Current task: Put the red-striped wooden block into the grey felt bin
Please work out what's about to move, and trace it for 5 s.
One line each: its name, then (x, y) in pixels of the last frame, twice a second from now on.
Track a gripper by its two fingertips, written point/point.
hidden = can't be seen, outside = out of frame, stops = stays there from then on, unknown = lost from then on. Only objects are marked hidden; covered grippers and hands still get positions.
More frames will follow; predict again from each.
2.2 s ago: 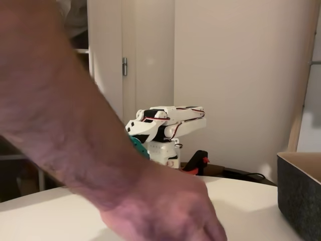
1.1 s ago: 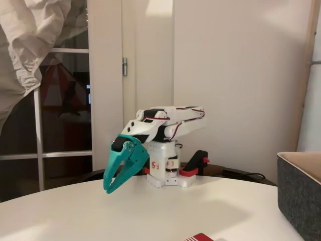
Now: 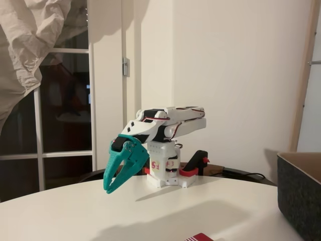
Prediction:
teal gripper: (108, 193)/(105, 189) (108, 193)/(105, 189) (103, 169)/(100, 163) (98, 144)/(96, 137) (93, 120)/(92, 110) (157, 94)/(171, 81) (185, 132)/(206, 115) (189, 176)/(210, 165) (184, 188)/(206, 195) (184, 197)/(209, 212) (185, 208)/(210, 225)

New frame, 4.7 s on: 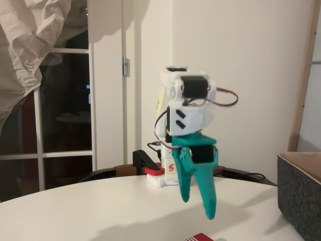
red-striped wooden block: (198, 238) (198, 238) (198, 238) (198, 238) (194, 238) (184, 239) (179, 234) (180, 197) (198, 127) (253, 102) (316, 122)
teal gripper: (186, 201)/(211, 218) (184, 212)/(209, 230) (183, 222)/(207, 240) (183, 231)/(206, 240) (189, 238)/(205, 240) (190, 240)/(202, 240) (189, 231)/(198, 240) (190, 193)/(199, 204) (206, 121)/(218, 125) (257, 95)/(268, 89) (320, 112)/(320, 97)

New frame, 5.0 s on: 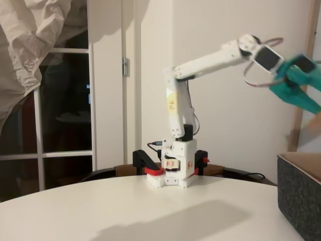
teal gripper: (320, 112)/(320, 97) (320, 145)/(320, 127) (280, 106)/(298, 87) (177, 120)/(178, 120) (107, 159)/(104, 154) (108, 186)/(105, 182) (111, 191)/(109, 188) (113, 193)/(110, 190) stops

